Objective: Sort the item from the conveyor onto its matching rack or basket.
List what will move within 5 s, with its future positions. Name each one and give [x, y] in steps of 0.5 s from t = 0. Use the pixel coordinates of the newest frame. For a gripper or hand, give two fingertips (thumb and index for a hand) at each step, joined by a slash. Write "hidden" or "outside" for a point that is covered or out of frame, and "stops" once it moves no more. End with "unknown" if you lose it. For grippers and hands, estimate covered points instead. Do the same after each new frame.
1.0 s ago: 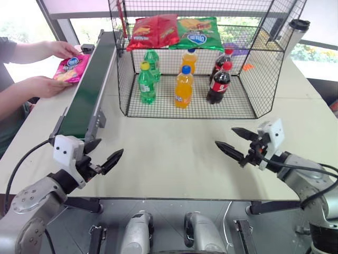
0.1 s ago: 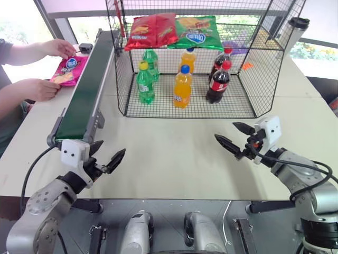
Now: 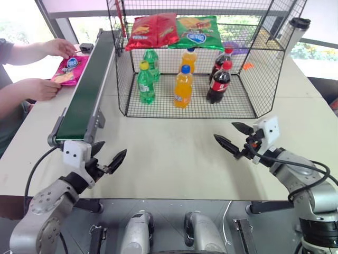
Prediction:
pink chip bag: [69, 71] [69, 68] [80, 41] [101, 50] [93, 64] [84, 78] [80, 94] [77, 110] [74, 105] [57, 69] [78, 42]
left gripper: [105, 141]/[127, 149] [107, 139]/[129, 147] [108, 134]/[130, 142] [107, 133]/[129, 140] [75, 123]/[85, 130] [43, 114]/[40, 121] [51, 109]/[49, 118] [60, 105]/[57, 116] [62, 110]/[62, 114] [33, 80]/[34, 86] [37, 54]/[40, 59]
right gripper: [231, 123]/[213, 134] [230, 121]/[212, 132] [231, 123]/[212, 134] [230, 121]/[212, 132] [209, 115]/[194, 131] [187, 109]/[176, 130] [191, 109]/[178, 129] [195, 108]/[181, 127] [196, 105]/[182, 123] [202, 98]/[187, 114] [213, 74]/[199, 94]
hand on the left: [61, 86]/[58, 89] [59, 85]/[57, 88] [69, 50]/[70, 54] [83, 59]/[90, 53] outside outside outside outside outside outside outside
hand on the right: [68, 58]/[76, 53] [67, 56]/[73, 52] [76, 32]/[82, 27] [98, 26]/[104, 21] outside outside outside outside outside outside outside

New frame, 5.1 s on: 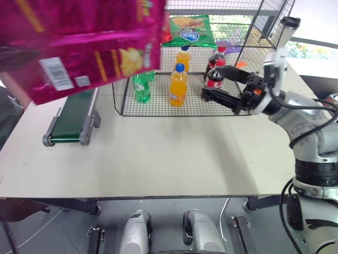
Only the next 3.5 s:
pink chip bag: [82, 37] [152, 41] [169, 60] [178, 70] [216, 44] [257, 12] [236, 26] [233, 28]
left gripper: [38, 49]/[41, 53] [108, 59]/[111, 62] [118, 68]/[125, 79] [120, 71]/[132, 93] [129, 64]/[140, 87] [137, 65]/[157, 84] [133, 71]/[153, 87] [132, 73]/[152, 88]
right gripper: [215, 69]/[201, 90] [218, 59]/[206, 86] [212, 67]/[200, 83] [199, 77]/[195, 80] [227, 47]/[224, 50] [259, 9]/[256, 13] [239, 21]/[233, 30] [242, 22]/[228, 38]

